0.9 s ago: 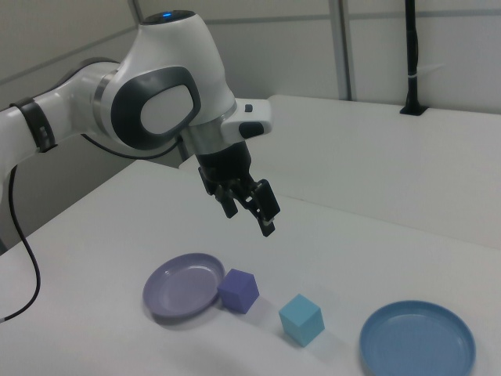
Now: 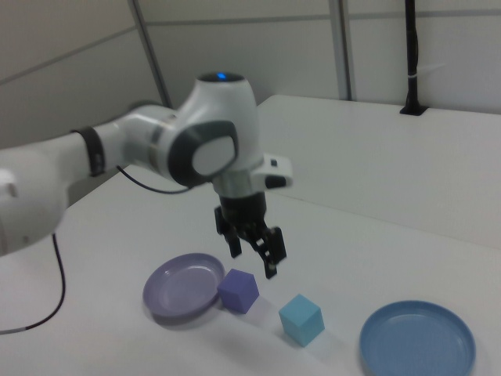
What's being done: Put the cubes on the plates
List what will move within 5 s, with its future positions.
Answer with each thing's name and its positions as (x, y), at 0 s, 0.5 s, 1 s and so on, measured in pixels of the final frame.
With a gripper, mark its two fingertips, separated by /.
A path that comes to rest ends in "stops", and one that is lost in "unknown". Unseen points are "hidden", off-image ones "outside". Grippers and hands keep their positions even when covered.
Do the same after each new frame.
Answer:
light blue cube: (301, 320) (301, 320) (308, 319) (340, 313) (369, 311) (391, 324) (412, 336) (416, 339) stops
purple cube: (238, 291) (238, 291) (238, 291) (238, 291) (238, 291) (238, 291) (238, 291) (238, 291) (238, 291) (233, 287) (224, 281)
gripper: (271, 276)/(239, 258) (298, 310)/(267, 292) (311, 338)/(284, 321) (317, 332)/(298, 320) (381, 334)/(359, 319) (419, 352)/(394, 335) (425, 337)/(387, 313) (305, 277)/(273, 264) (242, 287)/(212, 276) (252, 297)/(223, 285) (249, 297)/(230, 288)

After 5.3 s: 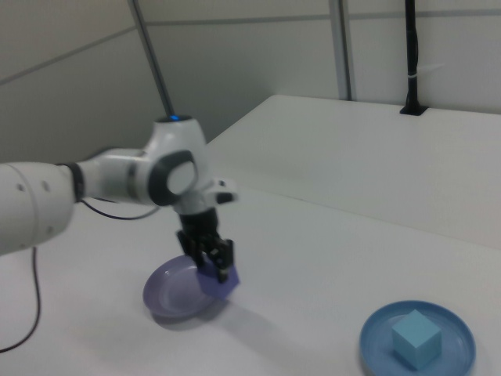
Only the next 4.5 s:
purple cube: (218, 277) (176, 269) (182, 277) (186, 281) stops
gripper: (223, 281)/(204, 274) (180, 272)/(164, 268) (186, 276)/(168, 271) (188, 259)/(164, 252) (196, 235)/(167, 225) (228, 233)/(197, 219) (226, 232)/(194, 216) (230, 231)/(197, 216) stops

